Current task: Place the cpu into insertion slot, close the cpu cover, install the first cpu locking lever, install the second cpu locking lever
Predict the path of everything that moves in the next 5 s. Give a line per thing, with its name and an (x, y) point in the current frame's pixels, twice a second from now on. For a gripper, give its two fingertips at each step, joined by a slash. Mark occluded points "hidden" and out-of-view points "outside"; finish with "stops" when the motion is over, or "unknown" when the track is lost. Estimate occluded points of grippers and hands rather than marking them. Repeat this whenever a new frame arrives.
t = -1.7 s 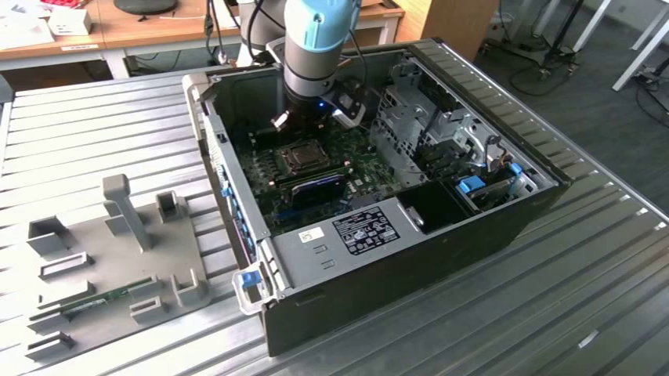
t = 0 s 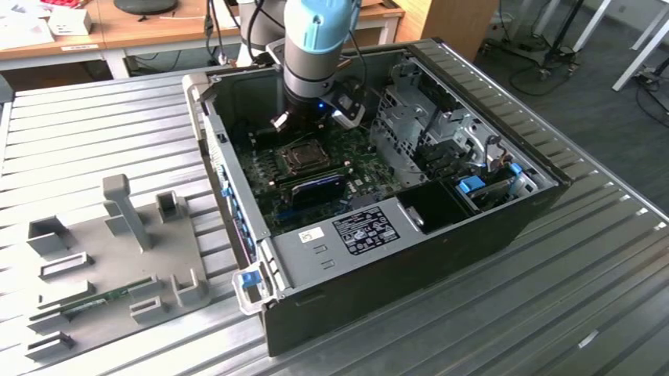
gripper: (302, 133)/(302, 133) (302, 133)/(302, 133) (302, 132)/(302, 132) (302, 129)/(302, 129) (302, 129)/(301, 129) (298, 129)/(298, 129) (291, 131)/(291, 131) (289, 131)/(289, 131) (289, 129)/(289, 129) stops

